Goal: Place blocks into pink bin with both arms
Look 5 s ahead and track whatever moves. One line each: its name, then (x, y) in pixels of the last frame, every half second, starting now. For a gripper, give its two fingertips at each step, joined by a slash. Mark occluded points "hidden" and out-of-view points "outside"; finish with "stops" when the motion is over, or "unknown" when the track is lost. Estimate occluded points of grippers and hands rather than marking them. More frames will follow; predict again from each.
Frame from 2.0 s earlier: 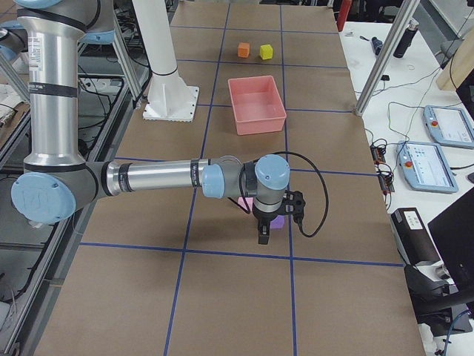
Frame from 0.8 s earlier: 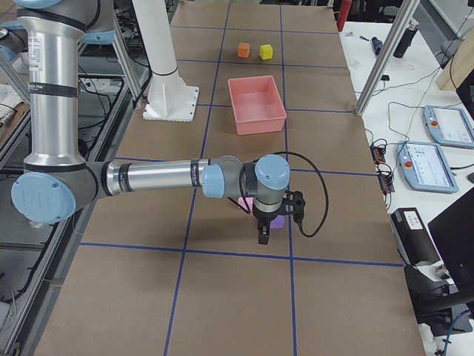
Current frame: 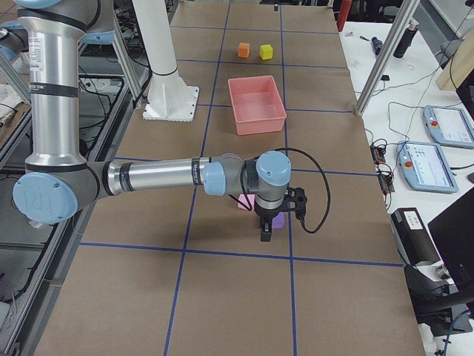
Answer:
orange block: (244, 50) (244, 50) (244, 50) (244, 50) (244, 50) (244, 50) (244, 50) (246, 46) (249, 38) (256, 34) (265, 33)
robot's left gripper: (275, 6)/(275, 11) (258, 25)/(257, 30) (249, 36)/(247, 44) (246, 39)/(243, 47) (245, 39)/(243, 47) (246, 42)/(243, 50) (245, 45)/(242, 53) (243, 44)/(241, 50) (246, 33)/(245, 36) (256, 31)/(256, 35) (263, 32)/(265, 35)
robot's right gripper: (264, 212)/(264, 237) (266, 211)/(266, 236) (269, 206)/(268, 231) (269, 206)/(267, 231) (269, 207)/(267, 231) (269, 207)/(267, 231) (269, 207)/(267, 231) (271, 204)/(270, 228) (283, 180)/(283, 203) (277, 163)/(274, 183) (262, 173)/(259, 192)

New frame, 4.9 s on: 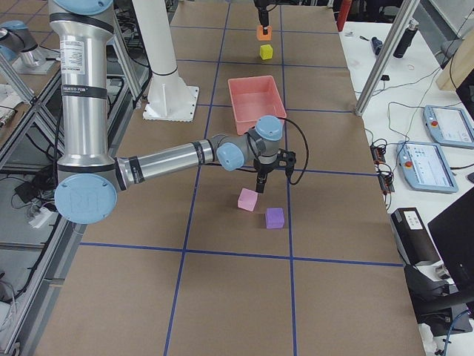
orange block: (264, 33) (266, 40) (266, 46) (267, 52) (263, 69) (259, 88) (257, 100) stops
pink block: (247, 200) (247, 200) (247, 200) (247, 200) (247, 200) (247, 200) (250, 196) (257, 185) (273, 154) (282, 121) (280, 100)
robot's left gripper: (262, 32)/(264, 35) (264, 39)/(267, 42) (264, 44)/(267, 47) (265, 50)/(268, 54) (259, 71)/(262, 75) (254, 79)/(258, 84) (253, 72)/(257, 77) (255, 54)/(259, 60) (263, 38)/(264, 47) (263, 32)/(264, 41) (264, 34)/(265, 43)
robot's right gripper: (264, 172)/(260, 191) (253, 181)/(250, 199) (250, 188)/(246, 205) (247, 192)/(244, 210) (247, 193)/(243, 210) (248, 192)/(244, 209) (248, 192)/(246, 204) (257, 180)/(255, 191) (272, 149)/(270, 161) (286, 110)/(285, 121) (281, 94)/(280, 104)

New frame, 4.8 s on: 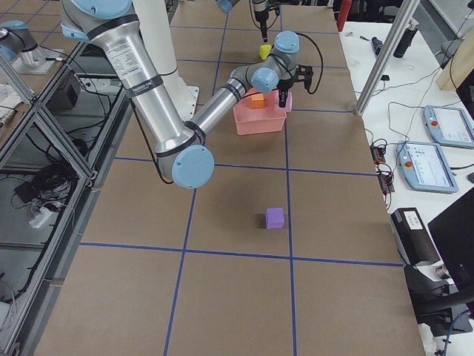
yellow block: (266, 52) hidden hidden hidden hidden hidden hidden hidden (267, 34) (273, 36) (271, 48)
pink block: (283, 102) (274, 96) (271, 94) (268, 91) (270, 103) (272, 113) (272, 113) (272, 113) (272, 113) hidden hidden
robot's left gripper: (264, 32)/(265, 42) (265, 37)/(266, 45) (265, 38)/(267, 47) (265, 41)/(268, 49) (265, 44)/(268, 52) (265, 46)/(268, 54) (265, 48)/(266, 54) (262, 38)/(263, 43) (266, 32)/(268, 35) (271, 35)/(275, 37) (269, 49)/(273, 51)
robot's right gripper: (283, 97)/(282, 107) (275, 92)/(274, 102) (267, 88)/(266, 96) (267, 88)/(266, 97) (266, 88)/(266, 97) (266, 83)/(265, 97) (266, 82)/(266, 97) (274, 88)/(273, 103) (286, 116)/(287, 132) (292, 151)/(295, 169) (292, 187)/(298, 206)

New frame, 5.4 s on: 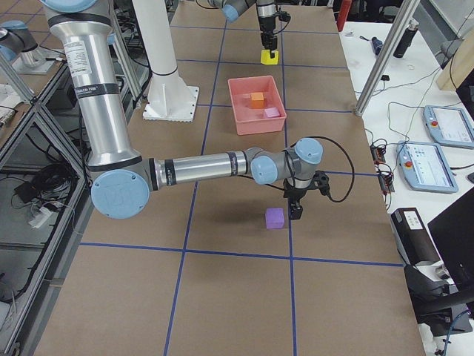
yellow block: (270, 57) (269, 60) (269, 69) (265, 85) (257, 109) (256, 114) stops
purple block: (275, 218) (275, 218) (275, 218) (275, 218) (275, 218) (281, 210) (286, 178) (289, 134) (278, 108) (259, 91) (253, 97)
robot's left gripper: (267, 56)/(271, 59) (267, 59)/(271, 61) (268, 64)/(272, 66) (264, 80)/(268, 83) (259, 81)/(266, 87) (259, 80)/(266, 85) (265, 62)/(269, 68) (271, 41)/(271, 50) (276, 22)/(273, 33) (278, 18)/(275, 29) (279, 17)/(276, 29)
robot's right gripper: (286, 198)/(291, 218) (277, 205)/(282, 225) (269, 208)/(274, 228) (268, 209)/(272, 228) (268, 211)/(272, 227) (274, 205)/(277, 217) (283, 180)/(285, 194) (289, 127)/(288, 140) (275, 92)/(274, 103) (257, 86)/(256, 95) (248, 84)/(248, 93)

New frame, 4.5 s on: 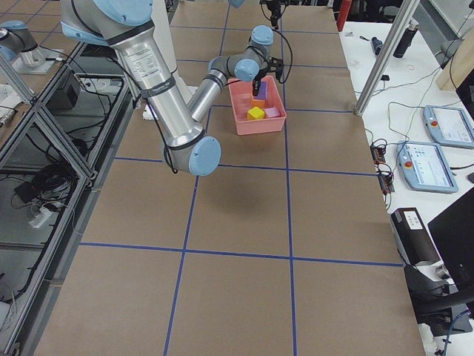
purple block: (258, 90) (253, 97) (247, 105) (244, 109) stops
robot's left gripper: (278, 18)/(276, 29) (279, 17)/(276, 29) (277, 17)/(274, 29) (276, 17)/(273, 29) (274, 17)/(271, 28) (272, 3)/(267, 13) outside stops
robot's right gripper: (257, 86)/(256, 95) (248, 83)/(247, 93) (246, 74)/(246, 89) (256, 83)/(256, 101) (269, 123)/(271, 141) (272, 182)/(276, 201) (271, 220)/(274, 244) (269, 226)/(269, 252) (266, 219)/(265, 246) stops

